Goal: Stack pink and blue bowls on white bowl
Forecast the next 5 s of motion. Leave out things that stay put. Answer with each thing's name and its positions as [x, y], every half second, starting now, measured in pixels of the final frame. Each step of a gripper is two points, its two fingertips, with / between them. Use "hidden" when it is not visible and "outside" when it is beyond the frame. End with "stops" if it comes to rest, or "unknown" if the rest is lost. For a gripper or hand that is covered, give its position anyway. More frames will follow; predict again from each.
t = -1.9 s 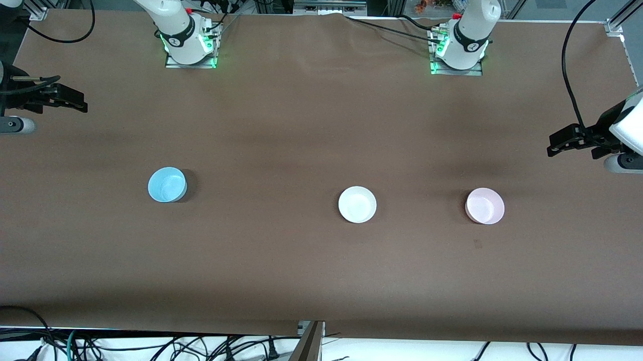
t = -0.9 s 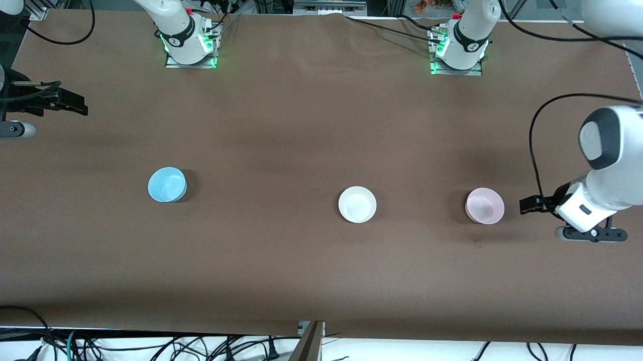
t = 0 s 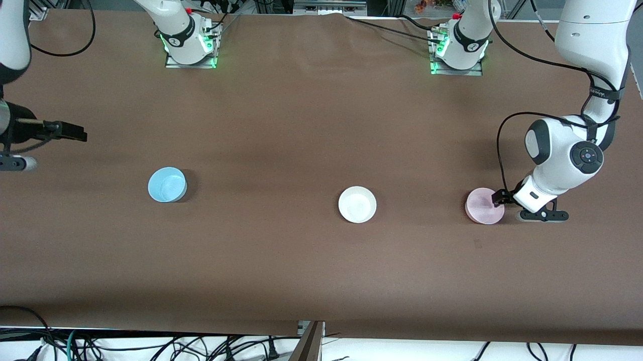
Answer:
pink bowl: [484, 206] [484, 206] [484, 206] [484, 206] [484, 206] [484, 206] [483, 205] [474, 202] [464, 200] [436, 196] [398, 191]
robot's left gripper: [496, 205]/[522, 205] [494, 204]/[515, 204] [491, 206]/[504, 206] [492, 206]/[505, 207] [494, 206]/[505, 206] [496, 205]/[504, 206] [497, 205]/[503, 206] [499, 205]/[500, 205] [491, 202]/[492, 202] [453, 195]/[454, 195] [417, 187]/[417, 186]
robot's right gripper: [45, 136]/[83, 137] [80, 177]/[112, 178] [117, 186]/[142, 189] [130, 186]/[153, 189] [139, 187]/[160, 187] [136, 188]/[158, 186] [144, 186]/[158, 185] [147, 186]/[159, 185] [147, 185]/[160, 183] [151, 184]/[157, 183] [162, 184]/[163, 184]

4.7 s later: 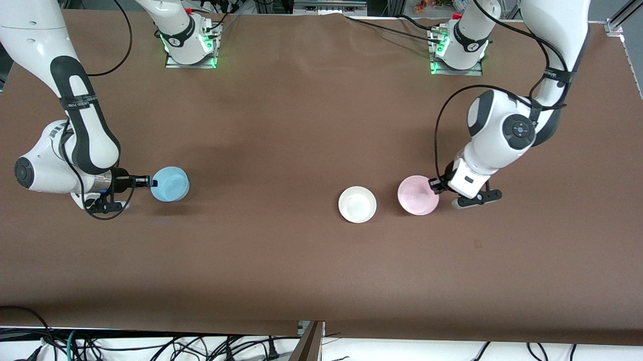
blue bowl: [170, 183] [187, 182] [210, 182] [240, 185] [262, 191] [276, 194] [291, 199] [313, 202] [330, 205] [348, 208] [352, 206]
pink bowl: [418, 195] [384, 189] [362, 192] [359, 196] [358, 201] [357, 205] [357, 205] [357, 205] [357, 205] [357, 205] hidden
robot's left gripper: [435, 191]/[435, 191] [398, 183]/[398, 182] [376, 186]/[377, 186] [372, 189]/[372, 189] [372, 194]/[373, 193] [370, 197]/[372, 196] [367, 202]/[376, 197] [381, 193]/[392, 187] [403, 170]/[417, 163] [453, 167]/[471, 162] [482, 162]/[503, 159]
robot's right gripper: [154, 184]/[155, 184] [171, 183]/[171, 183] [195, 182]/[195, 182] [225, 183]/[226, 183] [246, 188]/[247, 188] [260, 190]/[261, 190] [275, 193]/[275, 194] [299, 193]/[299, 194] [320, 195]/[320, 196] [334, 198]/[334, 199] [341, 198]/[341, 198]

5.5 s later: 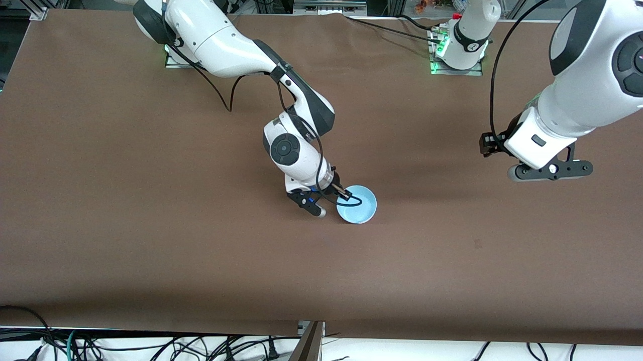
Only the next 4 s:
robot's left gripper: [486, 152]/[509, 150] [497, 141]/[523, 140] [489, 138]/[522, 137] [488, 138]/[523, 137] [488, 138]/[524, 137] [487, 138]/[525, 137] [485, 139]/[524, 139] [485, 142]/[524, 142] [485, 146]/[524, 145]
robot's right gripper: [343, 195]/[343, 196] [343, 194]/[344, 194] [344, 194]/[345, 194] [344, 194]/[345, 194] [334, 188]/[349, 197] [318, 187]/[341, 200] [203, 186]/[236, 188] [79, 138]/[120, 142] [44, 115]/[87, 117]

